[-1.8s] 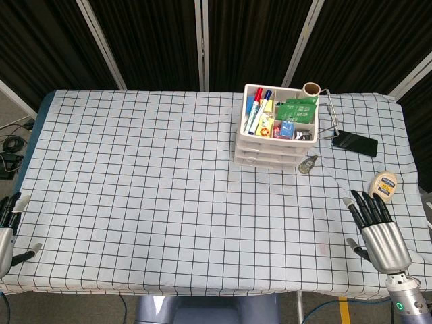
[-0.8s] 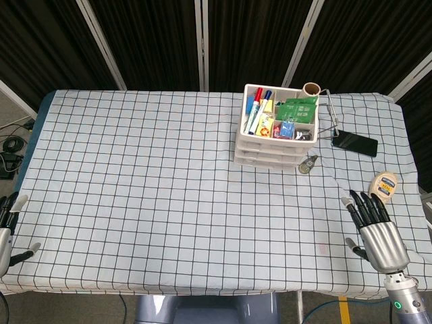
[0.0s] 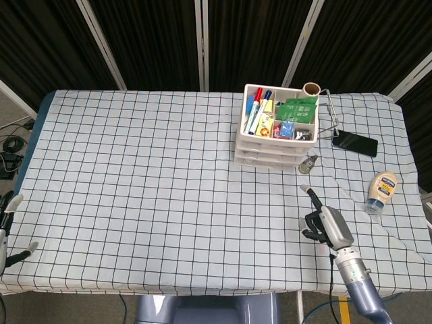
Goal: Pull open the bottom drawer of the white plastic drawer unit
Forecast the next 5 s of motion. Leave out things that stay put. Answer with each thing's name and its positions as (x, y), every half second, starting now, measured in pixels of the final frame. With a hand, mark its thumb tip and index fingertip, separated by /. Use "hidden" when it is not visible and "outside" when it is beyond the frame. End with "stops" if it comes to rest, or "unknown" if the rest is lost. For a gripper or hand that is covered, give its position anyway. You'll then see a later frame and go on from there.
left robot hand: (36, 243)/(22, 195) (34, 242)/(18, 194) (34, 240)/(17, 192) (33, 239)/(15, 192) (32, 239)/(15, 191) (32, 238)/(13, 191) stops
right robot hand: (301, 219)/(301, 186) (270, 211)/(269, 186) (263, 191)/(269, 167) (258, 189)/(265, 165) (257, 183)/(261, 160) (259, 178)/(262, 158) (256, 177)/(260, 158) (254, 176)/(257, 157) (251, 177)/(255, 158) (247, 179)/(249, 162) (242, 186)/(241, 170)

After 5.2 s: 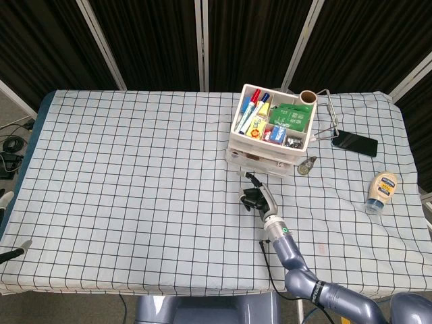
clear plastic drawer: (261, 160) (261, 160) (261, 160) (261, 160) (261, 160) (261, 160) (261, 161) (261, 163) (262, 168) (263, 172) (263, 176)
small blue packet: hidden hidden hidden hidden hidden hidden hidden hidden (285, 168) (286, 172) (286, 177)
left robot hand: (31, 241)/(13, 192) (32, 242)/(14, 193) (34, 244)/(16, 195) (35, 244)/(19, 196) (36, 244)/(21, 196) (38, 244)/(23, 196) (38, 244)/(23, 195) (36, 244)/(21, 195) (35, 245)/(18, 197) (35, 247)/(17, 199) (36, 249)/(19, 200)
right robot hand: (240, 189)/(238, 173) (238, 198)/(236, 173) (254, 197)/(249, 166) (259, 193)/(257, 161) (262, 191)/(260, 159) (261, 188)/(260, 159) (262, 181)/(261, 163) (264, 184)/(264, 168) (267, 191)/(266, 174) (268, 196)/(267, 180) (269, 202)/(267, 187)

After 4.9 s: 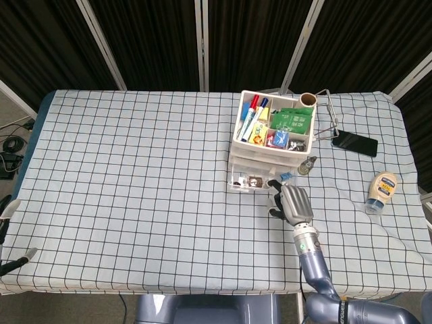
clear plastic drawer: (263, 176) (263, 178) (263, 182) (262, 185) stops
small blue packet: (286, 176) (287, 178) (287, 182) (286, 188) (285, 189) (285, 189) hidden (285, 189) hidden hidden hidden
left robot hand: (36, 248)/(20, 200) (36, 249)/(19, 200) (36, 249)/(19, 200) (35, 250)/(18, 200) (36, 250)/(19, 201) (35, 249)/(17, 200) (33, 246)/(14, 198) (30, 244)/(10, 196) (30, 244)/(10, 196) (28, 243)/(6, 194) (27, 242)/(4, 193)
right robot hand: (269, 201)/(267, 186) (269, 205)/(269, 190) (270, 208)/(269, 195) (267, 212)/(266, 199) (264, 214)/(262, 191) (264, 213)/(261, 187) (272, 195)/(267, 174) (282, 196)/(280, 172) (276, 197)/(274, 178) (276, 196)/(275, 181) (277, 194)/(276, 183)

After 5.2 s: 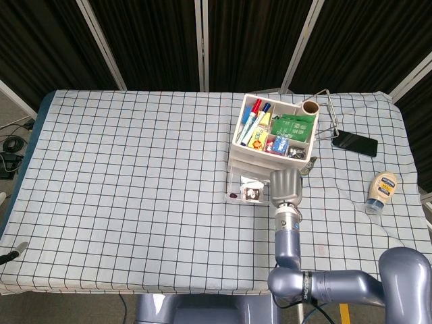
small blue packet: hidden hidden hidden hidden hidden hidden hidden hidden (306, 187) (329, 192) (335, 200)
left robot hand: (27, 242)/(5, 193) (28, 242)/(7, 193) (28, 243)/(7, 193) (28, 243)/(7, 193) (28, 244)/(7, 194) (28, 244)/(7, 195) (28, 245)/(7, 196) (27, 247)/(5, 198) (29, 251)/(8, 202) (32, 256)/(13, 207) (35, 259)/(16, 210)
right robot hand: (277, 194)/(276, 184) (281, 194)/(280, 184) (282, 193)/(281, 184) (285, 192)/(285, 185) (286, 192)/(285, 186) (286, 193)/(285, 187) (286, 193)/(285, 187) (287, 193)/(287, 186) (310, 191)/(309, 184) (333, 196)/(332, 189) (341, 204)/(341, 195)

